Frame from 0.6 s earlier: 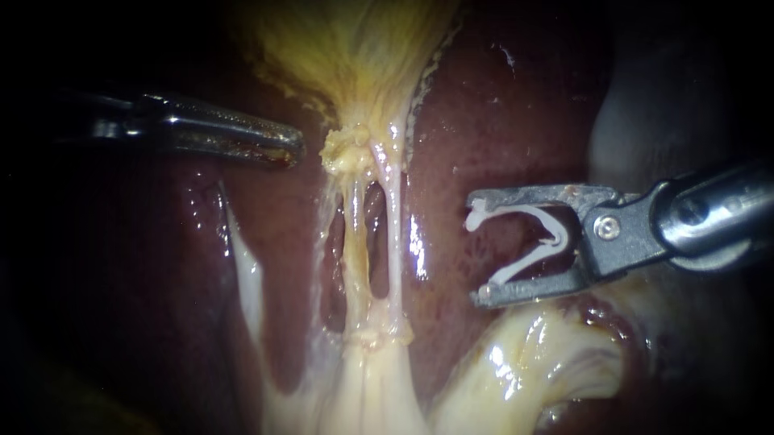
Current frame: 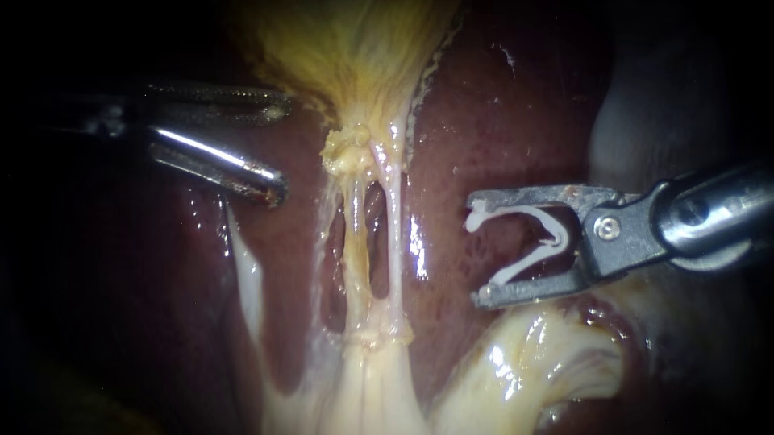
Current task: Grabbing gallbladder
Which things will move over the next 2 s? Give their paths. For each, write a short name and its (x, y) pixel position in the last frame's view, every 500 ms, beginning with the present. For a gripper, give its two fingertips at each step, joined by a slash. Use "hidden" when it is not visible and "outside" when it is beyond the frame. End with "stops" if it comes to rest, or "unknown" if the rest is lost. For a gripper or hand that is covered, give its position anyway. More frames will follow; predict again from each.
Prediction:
left gripper: (291, 105)/(285, 196) (330, 132)/(325, 185) (368, 158)/(364, 175) (327, 129)/(323, 146) (294, 105)/(290, 123)

